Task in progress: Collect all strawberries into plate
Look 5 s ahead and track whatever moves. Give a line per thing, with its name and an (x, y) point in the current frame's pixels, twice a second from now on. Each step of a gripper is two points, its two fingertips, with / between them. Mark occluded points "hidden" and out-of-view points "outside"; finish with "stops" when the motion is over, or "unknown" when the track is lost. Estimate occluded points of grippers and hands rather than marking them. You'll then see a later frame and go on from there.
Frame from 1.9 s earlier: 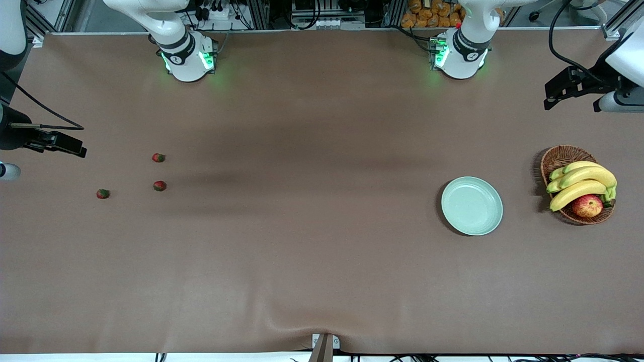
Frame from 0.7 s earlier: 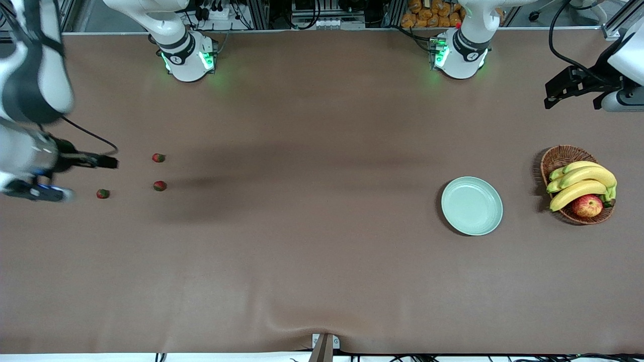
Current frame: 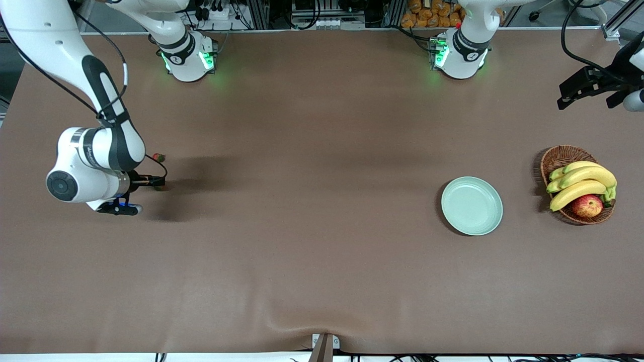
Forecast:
red strawberry: (159, 186) hidden hidden hidden hidden hidden (356, 181) (356, 181) (356, 181) hidden hidden
robot's left gripper: (560, 107)/(605, 105) (559, 107)/(605, 104) (559, 107)/(605, 105) (558, 107)/(604, 105) (542, 107)/(585, 107) (503, 119)/(543, 122) (462, 131)/(498, 137) (398, 146)/(430, 147) (357, 155)/(384, 150) (346, 174)/(370, 170) (347, 177)/(366, 174)
robot's right gripper: (136, 177)/(162, 179) (146, 179)/(167, 180) (157, 182)/(166, 183) (196, 196)/(203, 197) (301, 174)/(308, 176) (343, 173)/(349, 175) (348, 177)/(360, 182) (312, 193)/(329, 203) (239, 191)/(258, 201) (158, 177)/(184, 181) (137, 166)/(161, 169)

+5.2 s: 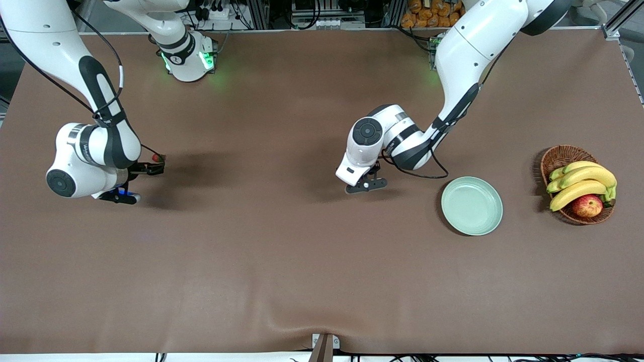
red strawberry: (158, 158) (158, 158) (158, 158) hidden hidden hidden hidden hidden (360, 209) hidden hidden
robot's left gripper: (351, 177)/(362, 175) (371, 198)/(379, 197) (423, 208)/(432, 207) (461, 200)/(470, 200) (461, 196)/(480, 195) (442, 193)/(472, 192) (413, 187)/(442, 182) (394, 182)/(423, 176) (381, 185)/(408, 177) (345, 198)/(371, 191) (351, 208)/(375, 209)
robot's right gripper: (137, 161)/(162, 165) (142, 158)/(165, 162) (150, 156)/(163, 158) (152, 155)/(162, 156) (167, 185)/(177, 185) (267, 189)/(275, 191) (327, 192)/(334, 196) (333, 195)/(345, 204) (305, 207)/(317, 219) (210, 212)/(228, 220) (134, 200)/(162, 203)

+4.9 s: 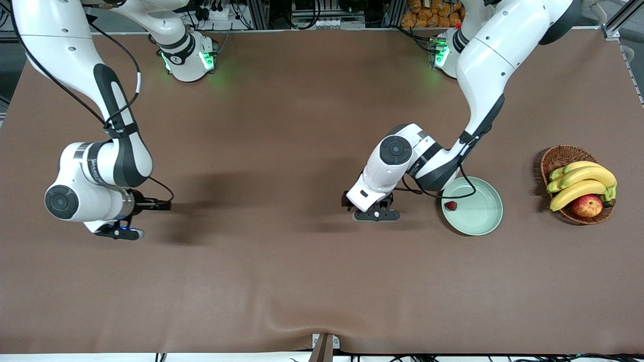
robot's left gripper: (349, 208)/(374, 207) (361, 211)/(379, 213) (361, 210)/(375, 212) (374, 220)/(383, 221) (436, 221)/(445, 223) (462, 211)/(471, 213) (459, 208)/(484, 212) (416, 203)/(444, 203) (382, 196)/(410, 194) (371, 195)/(398, 191) (368, 194)/(395, 190)
robot's right gripper: (143, 201)/(169, 205) (98, 193)/(126, 194) (85, 189)/(113, 190) (82, 193)/(109, 193) (87, 194)/(107, 193) (97, 196)/(106, 195) (140, 211)/(149, 211) (234, 190)/(242, 193) (309, 186)/(314, 191) (335, 188)/(339, 194) (326, 186)/(336, 204)

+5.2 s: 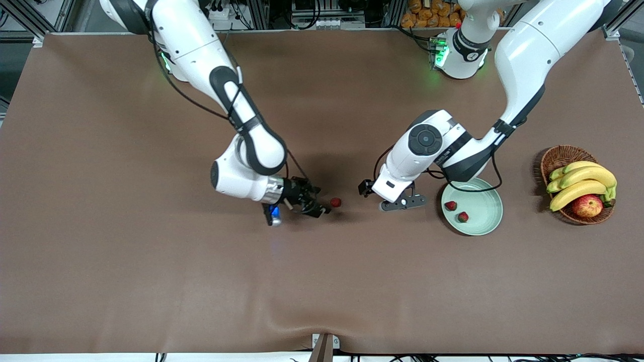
robot's left gripper: (366, 194)/(393, 189) (335, 194)/(362, 191) (319, 200)/(341, 199) (323, 203)/(342, 202) (325, 203)/(340, 202) (331, 201)/(340, 201) (338, 206)/(347, 206) (388, 211)/(398, 212) (445, 206)/(455, 207) (467, 204)/(477, 205) (463, 204)/(492, 206)
robot's right gripper: (320, 191)/(330, 210) (261, 206)/(274, 223) (181, 197)/(203, 210) (116, 176)/(144, 184) (50, 164)/(85, 166) (33, 140)/(71, 141) (29, 138)/(69, 140) (27, 135)/(67, 137) (31, 141)/(70, 145) (38, 143)/(77, 148) (43, 144)/(82, 148)

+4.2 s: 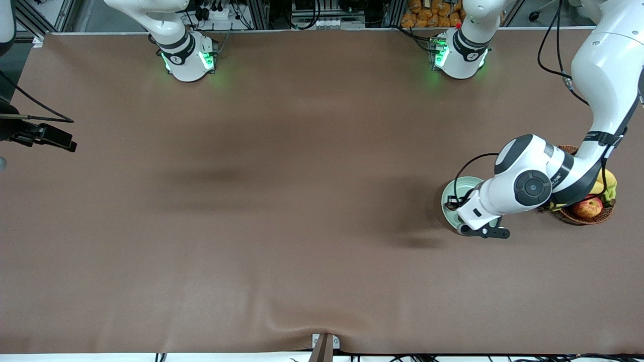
robot's left gripper: (455, 204)/(464, 205) (467, 204)/(481, 205) (466, 204)/(498, 206) (476, 203)/(511, 205) (475, 198)/(513, 202) (454, 194)/(492, 198) (456, 193)/(495, 192) (483, 185)/(524, 180) (526, 156)/(569, 150) (543, 123)/(587, 116) (548, 117)/(592, 110)
robot's right gripper: (34, 143)/(73, 148) (39, 143)/(77, 148) (41, 144)/(80, 148) (29, 138)/(68, 144) (26, 137)/(64, 143) (29, 145)/(67, 151) (30, 146)/(67, 152) (30, 142)/(68, 149) (26, 132)/(64, 139) stops

